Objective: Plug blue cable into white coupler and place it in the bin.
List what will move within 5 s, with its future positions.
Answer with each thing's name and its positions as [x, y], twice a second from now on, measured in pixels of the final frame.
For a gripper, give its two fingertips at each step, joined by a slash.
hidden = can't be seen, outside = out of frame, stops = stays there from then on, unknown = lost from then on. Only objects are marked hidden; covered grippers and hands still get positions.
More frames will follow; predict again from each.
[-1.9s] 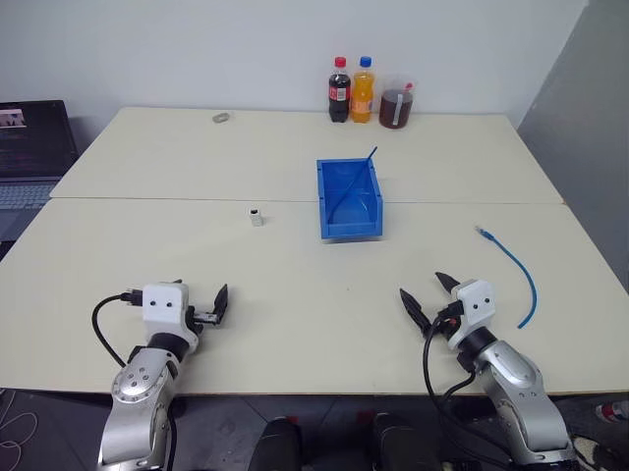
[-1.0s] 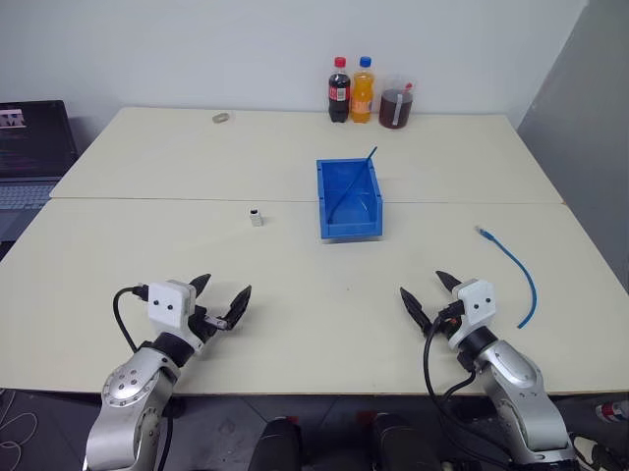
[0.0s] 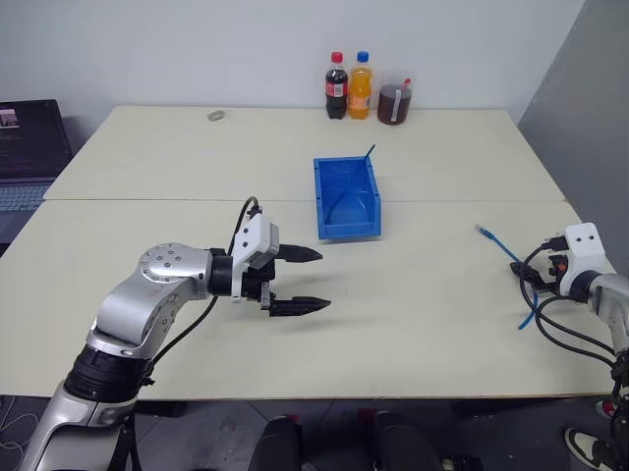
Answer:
blue network cable: [521, 267] [522, 268] [469, 287] [346, 291] [347, 289] [348, 288] [350, 289] [357, 285] [387, 251] [406, 231] [407, 231]
small white coupler: hidden hidden [242, 221] [255, 217] [258, 216] [263, 217] [264, 218] [263, 218] [258, 217] stops
left gripper: [323, 257]/[331, 302] [324, 259]/[330, 305] [298, 284]/[305, 328] [236, 301]/[252, 336] [239, 300]/[254, 335] [267, 284]/[279, 319] [283, 296]/[286, 311] [289, 297]/[292, 304] [309, 279]/[311, 286] [320, 268]/[323, 275] [320, 270]/[324, 277]
right gripper: [510, 265]/[544, 248] [516, 269]/[526, 261] [456, 281]/[458, 277] [332, 291]/[334, 287] [347, 321]/[343, 287] [356, 329]/[359, 287] [355, 327]/[362, 286] [354, 324]/[363, 286] [333, 293]/[347, 267] [317, 269]/[332, 255] [318, 265]/[324, 257]

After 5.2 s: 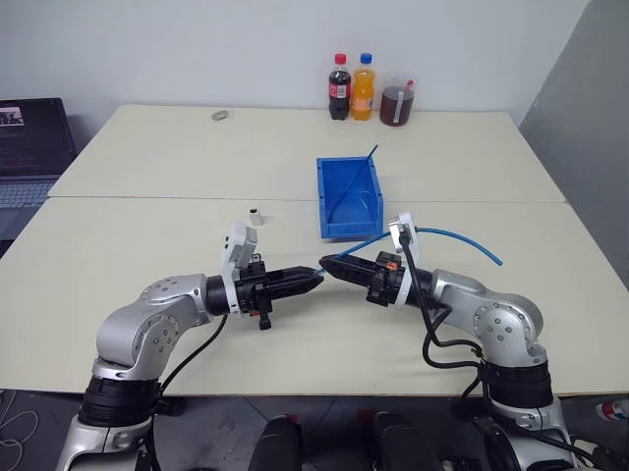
blue network cable: [408, 231] [406, 231] [410, 228] [407, 227] [407, 227] [408, 228] [399, 236] [387, 246] [374, 256] [370, 256] [362, 253]
small white coupler: [255, 217] [254, 217] [258, 215] [255, 215] [255, 215] hidden hidden hidden [306, 312] stops
left gripper: [319, 271]/[324, 278] [307, 276]/[316, 292] [236, 254]/[273, 267] [230, 216]/[267, 225] [243, 212]/[265, 218] [247, 213]/[258, 215] [263, 240]/[273, 247] [286, 272]/[293, 285] [308, 304]/[313, 323] stops
right gripper: [318, 263]/[321, 258] [316, 264]/[319, 259] [324, 256]/[326, 251] [323, 253]/[325, 249] [323, 252]/[326, 248] [324, 252]/[326, 248] [319, 268]/[321, 262] [311, 287]/[313, 279] [304, 305]/[305, 295] stops

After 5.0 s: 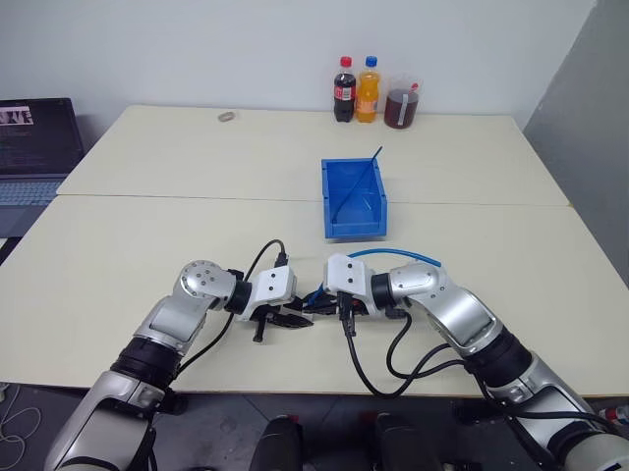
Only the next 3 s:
blue network cable: [362, 253] [354, 252] [359, 252] [389, 216] [420, 131] [395, 146] [370, 160]
small white coupler: [307, 313] [305, 315] [307, 312] [322, 277] [345, 190] [340, 193] [335, 196]
left gripper: [309, 305]/[313, 324] [307, 307]/[312, 325] [302, 302]/[309, 326] [284, 269]/[298, 304] [274, 205]/[302, 236] [266, 208]/[295, 238] [258, 211]/[287, 239]
right gripper: [302, 308]/[304, 298] [299, 309]/[301, 299] [302, 307]/[303, 297] [320, 266]/[322, 257] [355, 182]/[358, 174] [384, 210]/[391, 190] [414, 237]/[425, 206]

